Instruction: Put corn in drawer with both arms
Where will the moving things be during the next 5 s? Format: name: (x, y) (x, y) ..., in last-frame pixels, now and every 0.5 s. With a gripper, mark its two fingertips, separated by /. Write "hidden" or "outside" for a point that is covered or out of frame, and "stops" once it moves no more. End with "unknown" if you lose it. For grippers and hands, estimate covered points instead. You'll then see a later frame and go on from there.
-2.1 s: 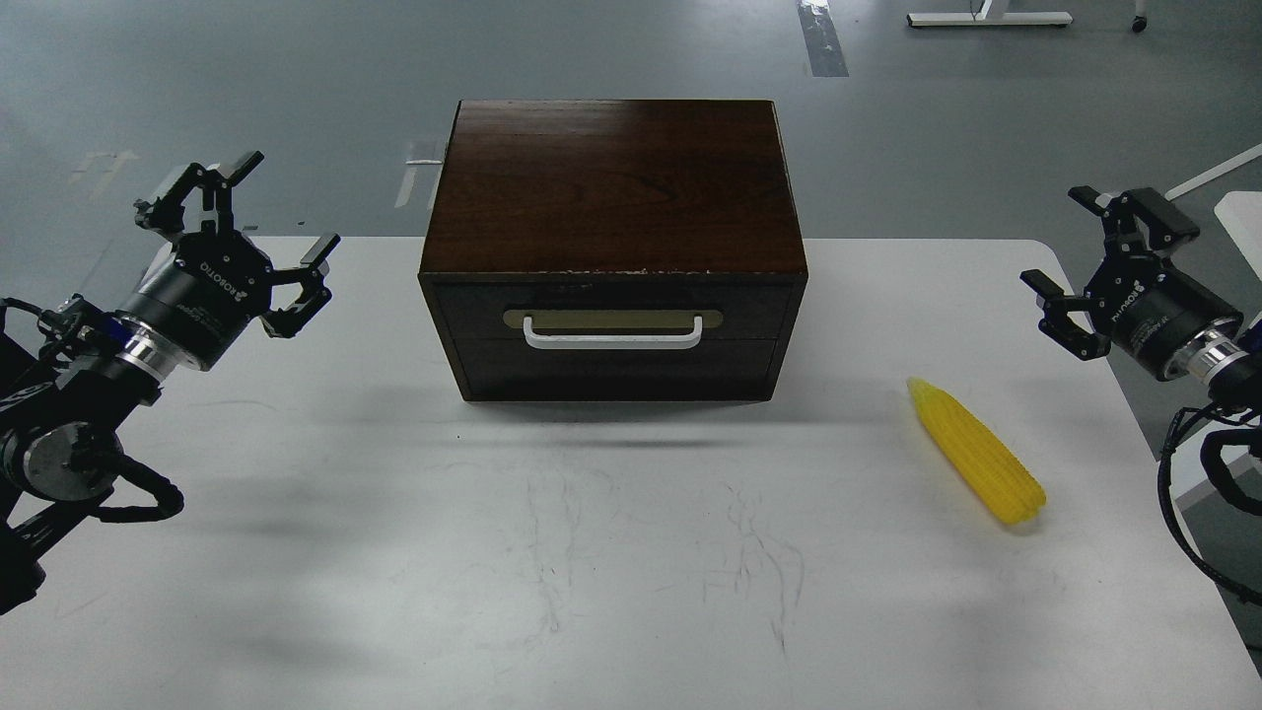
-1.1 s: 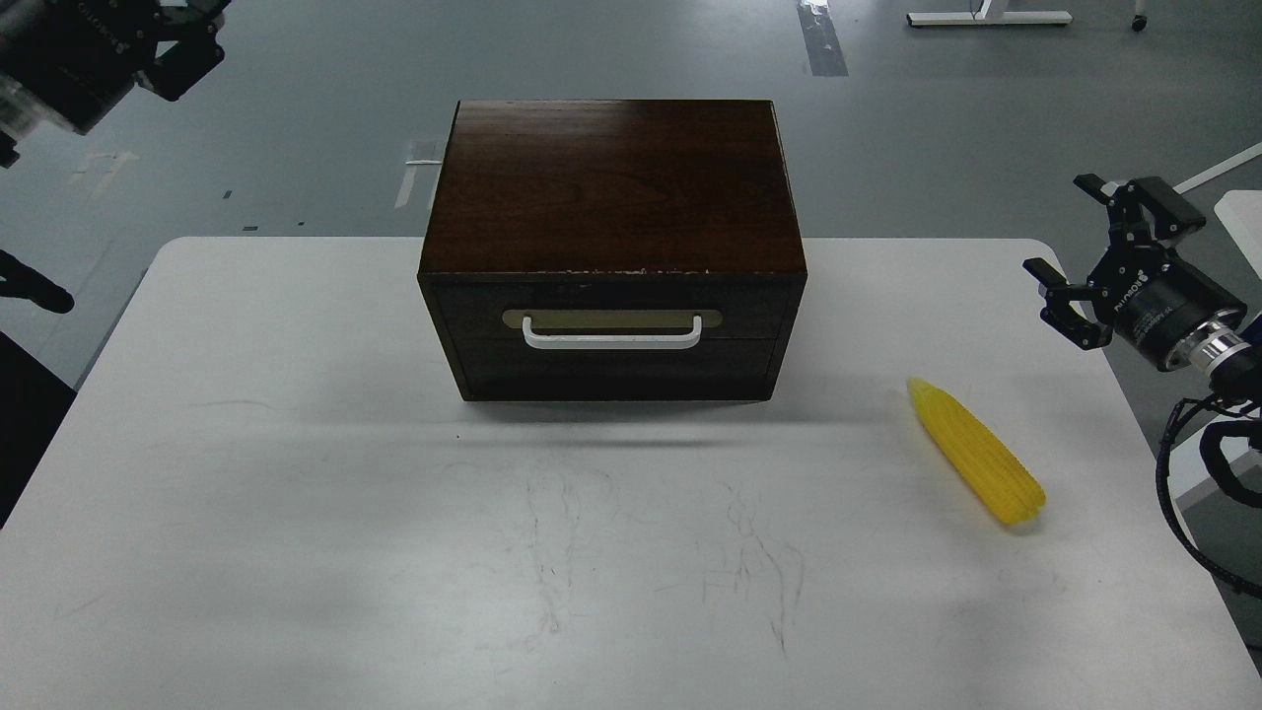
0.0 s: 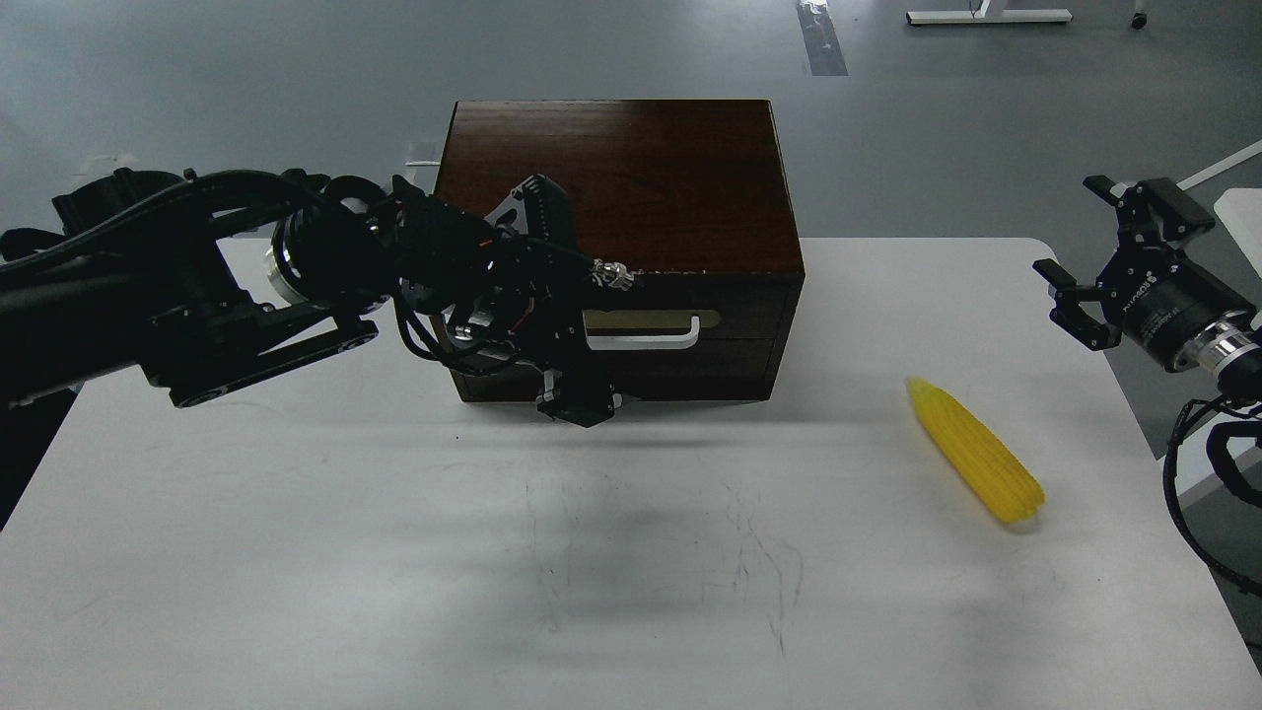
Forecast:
dark wooden drawer with white handle: (613, 327) (613, 327) (613, 328) (611, 332) (611, 341) (611, 353) stops
robot's left gripper: (633, 395)/(616, 309) (617, 408)/(601, 325) (615, 417)/(600, 333) (613, 437)/(604, 352) (639, 469)/(639, 378) (614, 511)/(620, 417) (612, 528)/(621, 431) (628, 490)/(639, 388) (756, 287)/(710, 243) outside/(427, 11) (281, 12)/(354, 110)
robot's right gripper: (1094, 182)/(1044, 259) (1094, 186)/(1044, 263) (1093, 188)/(1043, 265) (1093, 188)/(1043, 265) (1094, 189)/(1044, 265) (1099, 189)/(1049, 265) (1100, 187)/(1050, 264) (1099, 187)/(1049, 263) (1106, 186)/(1056, 262) (1150, 192)/(1103, 270) (1059, 240)/(1087, 293)

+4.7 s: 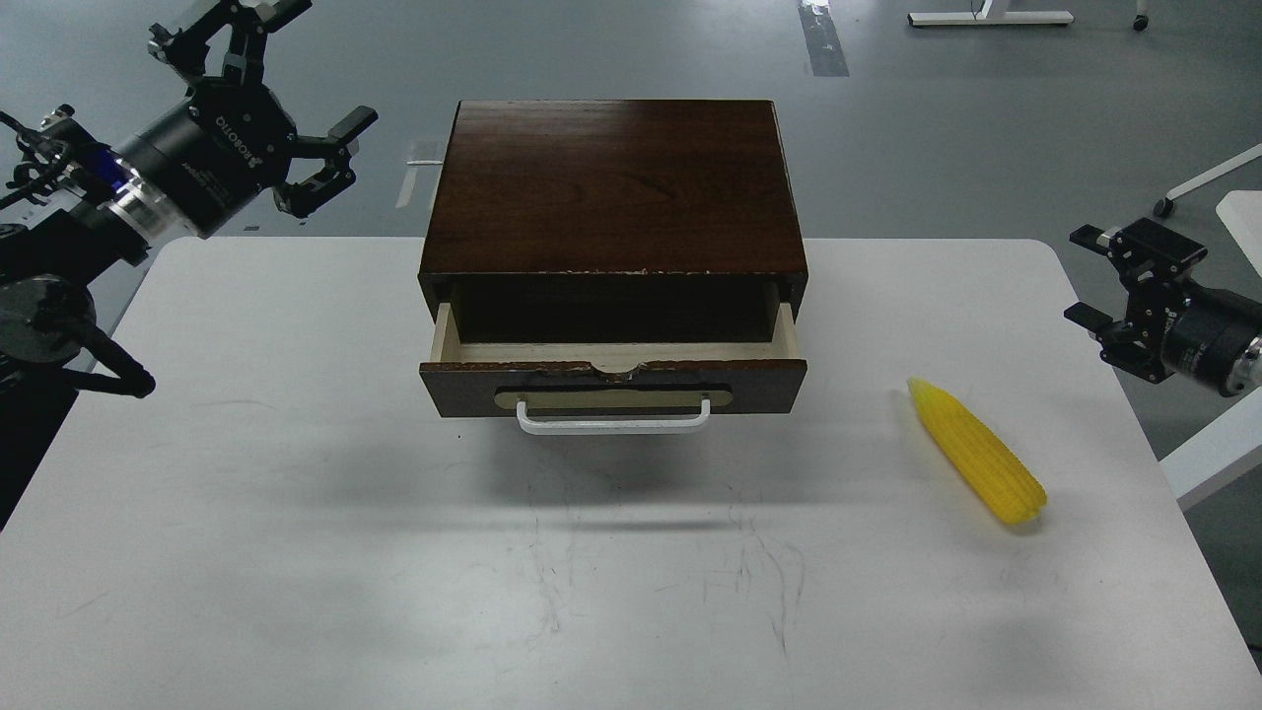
yellow corn cob: (978, 454) (978, 454) (978, 454) (978, 454) (984, 432) (825, 201) (654, 199) (603, 278) (626, 309) (639, 322) (642, 326)
robot's left gripper: outside/(358, 93) (286, 14)/(360, 112) (292, 24)/(365, 121) (300, 24)/(372, 121) (298, 23)/(370, 120) (301, 15)/(375, 113) (300, 13)/(374, 111) (295, 11)/(370, 109) (289, 9)/(365, 108) stops
robot's right gripper: (1083, 232)/(1073, 305) (988, 354)/(1042, 368) (992, 444)/(1051, 429) (972, 463)/(1000, 451) (991, 453)/(991, 453) (912, 183)/(913, 182) (653, 210)/(654, 210) (652, 277)/(652, 276) (676, 339)/(677, 320) (685, 351)/(687, 320) (686, 360)/(690, 312)

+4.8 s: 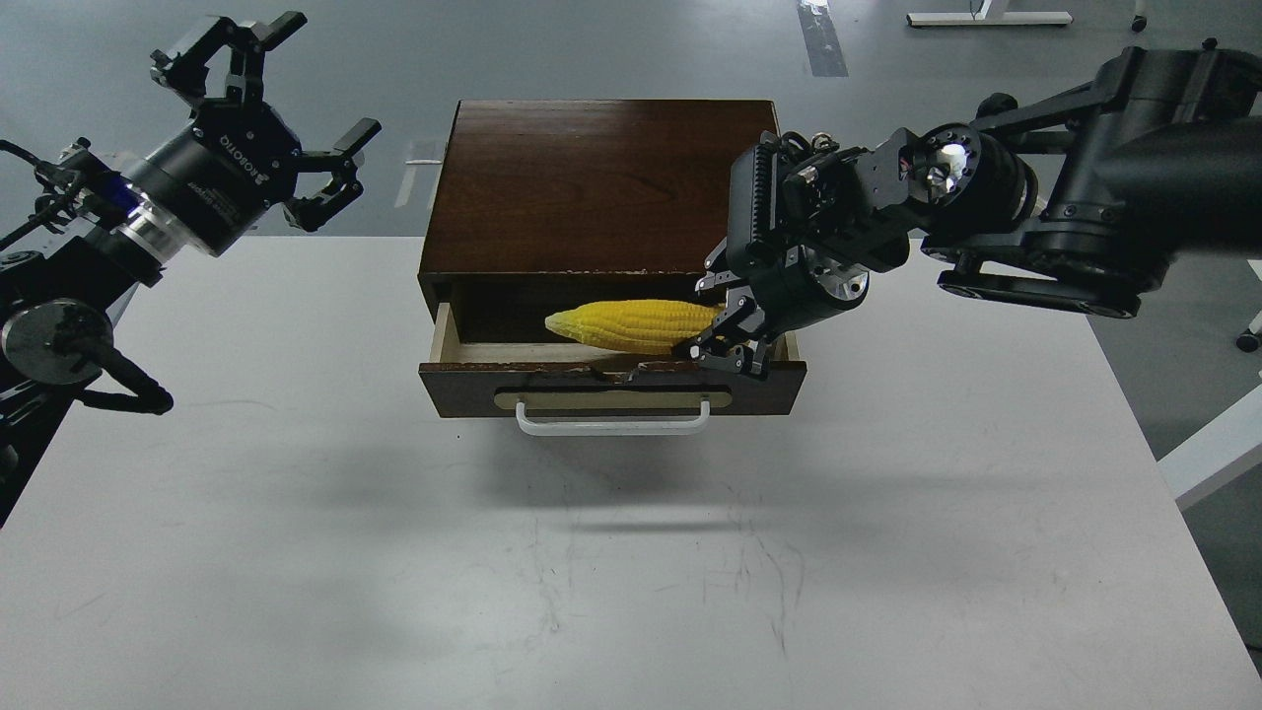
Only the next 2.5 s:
yellow corn cob: (641, 325) (644, 326) (646, 327) (662, 336) (666, 343) (668, 349)
robot's right gripper: (685, 358)/(689, 316) (686, 360)/(690, 311) (686, 363)/(691, 309) (683, 360)/(688, 306) (603, 279)/(631, 214) outside/(819, 1)

